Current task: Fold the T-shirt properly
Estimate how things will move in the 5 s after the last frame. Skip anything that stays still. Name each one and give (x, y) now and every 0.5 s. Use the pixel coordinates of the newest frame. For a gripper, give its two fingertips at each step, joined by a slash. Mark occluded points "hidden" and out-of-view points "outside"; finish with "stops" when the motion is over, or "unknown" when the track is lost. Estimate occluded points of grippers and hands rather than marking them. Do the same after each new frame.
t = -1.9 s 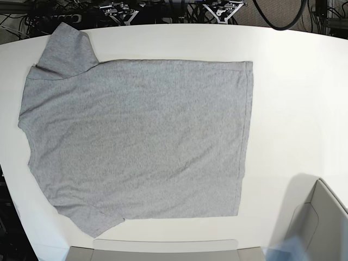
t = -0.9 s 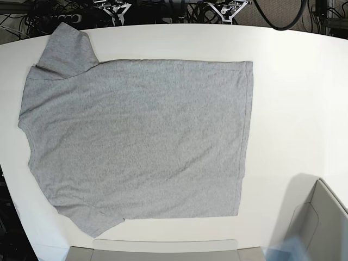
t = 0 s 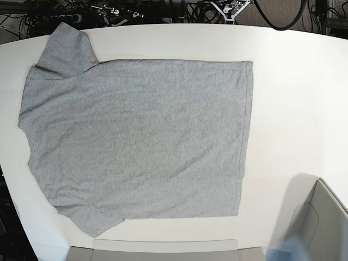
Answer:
robot's left gripper: outside (229, 11)/(228, 11) (229, 4)/(229, 4) (245, 6)/(244, 6) (252, 9)/(252, 9) outside outside (295, 10)/(295, 10) (302, 68)/(302, 68) (296, 88)/(295, 88) (310, 98)/(295, 97)
robot's right gripper: (123, 14)/(123, 14) (122, 9)/(122, 9) outside outside outside outside outside (104, 5)/(103, 6) (90, 50)/(89, 50) (76, 64)/(75, 64) (81, 77)/(77, 78)

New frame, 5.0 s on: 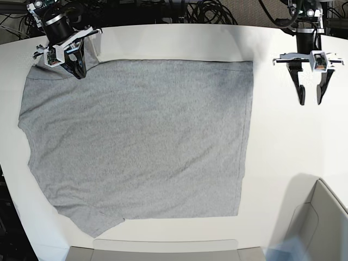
robot's left gripper: (310, 98)/(295, 97) (308, 103)/(292, 101) (304, 101)/(288, 98) (295, 102)/(280, 99) (296, 102)/(280, 99) (295, 101)/(280, 98) (270, 85)/(255, 84) (271, 67)/(260, 71) (254, 67)/(244, 70) (238, 61)/(230, 63) (252, 58)/(252, 58)
robot's right gripper: (81, 77)/(77, 78) (44, 71)/(34, 69) (44, 49)/(39, 48) (43, 45)/(38, 44) (58, 50)/(54, 49) (60, 48)/(57, 46) (63, 46)/(60, 45) (62, 44)/(59, 42) (62, 44)/(59, 42) (64, 49)/(62, 49) (43, 50)/(42, 50)

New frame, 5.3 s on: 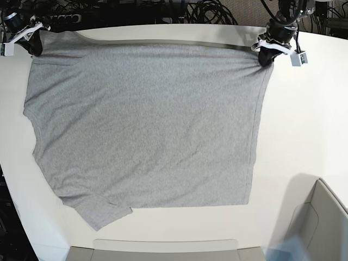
grey T-shirt: (142, 125) (144, 134) (145, 140) (145, 148) (144, 154) (144, 157) stops
robot's left gripper: (261, 58)/(260, 58) (263, 74)/(262, 74) (265, 89)/(264, 89) (264, 106)/(263, 107) (265, 128)/(264, 129) (262, 144)/(261, 145) (264, 146)/(263, 146) (266, 144)/(259, 150) (267, 126)/(259, 131) (266, 124)/(259, 129) (261, 117)/(254, 125)
robot's right gripper: (36, 55)/(36, 55) (30, 78)/(29, 78) (39, 95)/(39, 95) (49, 117)/(48, 117) (56, 131)/(55, 131) (57, 148)/(57, 148) (61, 157)/(60, 157) (62, 165)/(54, 165) (41, 113)/(34, 112) (46, 108)/(41, 106) (52, 110)/(47, 108)

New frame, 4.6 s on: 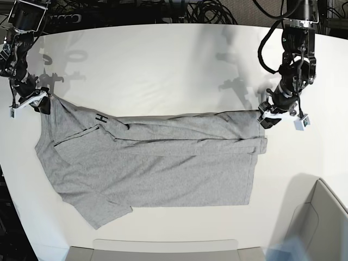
grey T-shirt: (144, 159) (144, 159) (144, 159) (143, 158) (141, 156) (138, 153) (136, 152) (142, 147) (154, 126) (161, 111) (162, 109)
robot's left gripper: (266, 120)/(258, 125) (262, 115)/(256, 124) (258, 114)/(250, 122) (251, 111)/(249, 113) (256, 103)/(254, 105) (261, 104)/(252, 112) (250, 110)/(241, 118) (254, 109)/(254, 110) (268, 82)/(267, 82) (276, 55)/(275, 56) (277, 56)/(270, 62)
robot's right gripper: (49, 111)/(44, 109) (52, 110)/(47, 108) (53, 109)/(48, 107) (53, 108)/(52, 108) (44, 96)/(43, 96) (45, 97)/(44, 96) (46, 97)/(45, 96) (44, 95)/(43, 95) (46, 80)/(45, 80) (53, 65)/(52, 65) (61, 63)/(56, 64)

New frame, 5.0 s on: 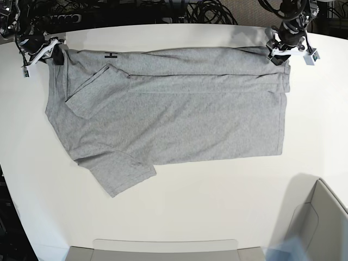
grey T-shirt: (162, 109) (162, 108) (143, 98) stops
robot's left gripper: (277, 56)/(270, 62) (294, 54)/(287, 60) (295, 68)/(289, 74) (303, 83)/(295, 88) (298, 79)/(291, 84) (297, 83)/(290, 89) (297, 83)/(290, 89) (297, 83)/(290, 88) (295, 84)/(287, 90) (261, 106)/(252, 109) (261, 101)/(253, 105)
robot's right gripper: (61, 63)/(56, 64) (59, 57)/(54, 58) (26, 60)/(21, 60) (32, 53)/(27, 53) (30, 57)/(24, 57) (30, 62)/(24, 63) (29, 69)/(23, 70) (30, 68)/(21, 70) (28, 87)/(17, 89) (63, 152)/(53, 155) (84, 154)/(74, 156)

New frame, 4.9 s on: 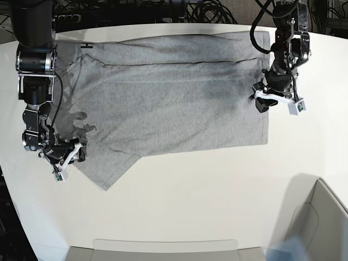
grey T-shirt: (144, 98) (145, 96) (145, 96) (145, 96) (145, 96) (145, 96) (145, 96) (145, 96) (149, 100) (154, 106) (153, 104)
robot's left gripper: (263, 103)/(254, 106) (262, 104)/(253, 108) (262, 105)/(253, 109) (256, 105)/(248, 109) (256, 104)/(248, 108) (266, 128)/(256, 134) (266, 134)/(256, 139) (254, 133)/(248, 135) (258, 140)/(256, 141) (264, 151)/(262, 152) (274, 140)/(272, 141)
robot's right gripper: (82, 158)/(73, 160) (83, 124)/(73, 128) (72, 170)/(62, 170) (78, 158)/(69, 158) (100, 153)/(91, 153) (94, 150)/(85, 151) (93, 150)/(85, 151) (91, 150)/(86, 151) (92, 164)/(91, 164) (89, 183)/(88, 183) (89, 167)/(89, 167)

